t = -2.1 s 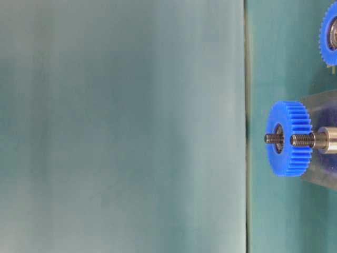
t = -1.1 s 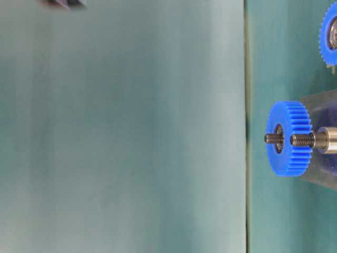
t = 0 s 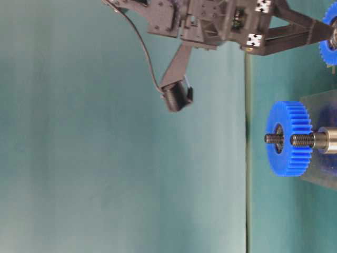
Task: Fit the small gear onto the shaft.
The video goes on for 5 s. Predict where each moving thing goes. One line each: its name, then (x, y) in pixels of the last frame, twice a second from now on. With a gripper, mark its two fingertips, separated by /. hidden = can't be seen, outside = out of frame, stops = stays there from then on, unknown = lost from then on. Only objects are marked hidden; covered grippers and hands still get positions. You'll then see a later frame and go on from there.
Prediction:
small blue gear: (333, 34) (333, 34) (327, 33) (271, 103) (270, 128) (286, 136) (293, 140) (300, 140) (305, 140) stops
robot's right gripper: (332, 38)/(310, 30) outside/(321, 28) (332, 37)/(323, 35) (245, 106)/(242, 101) (280, 139)/(274, 132) (281, 140)/(273, 134) (280, 143)/(272, 137) (275, 147)/(262, 134) (271, 160)/(270, 159) (286, 129)/(286, 129) (268, 129)/(268, 129)

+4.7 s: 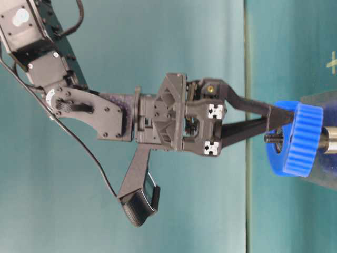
small blue gear: (303, 140) (305, 140) (307, 140) (309, 140) stops
robot's right gripper: (288, 122)/(288, 122) (252, 150)/(252, 150) (283, 134)/(283, 134) (268, 138)/(268, 138) (275, 155)/(275, 155) (284, 113)/(284, 113) (247, 100)/(247, 100) (238, 76)/(238, 76) (227, 66)/(227, 66) (228, 66)/(228, 66) (226, 69)/(226, 69)

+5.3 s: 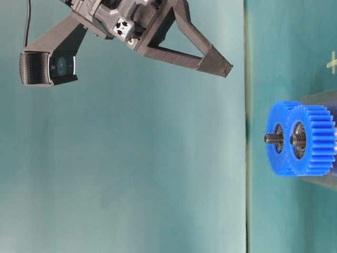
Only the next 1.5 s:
robot's right gripper: (226, 70)/(226, 70) (234, 70)/(234, 70) stops

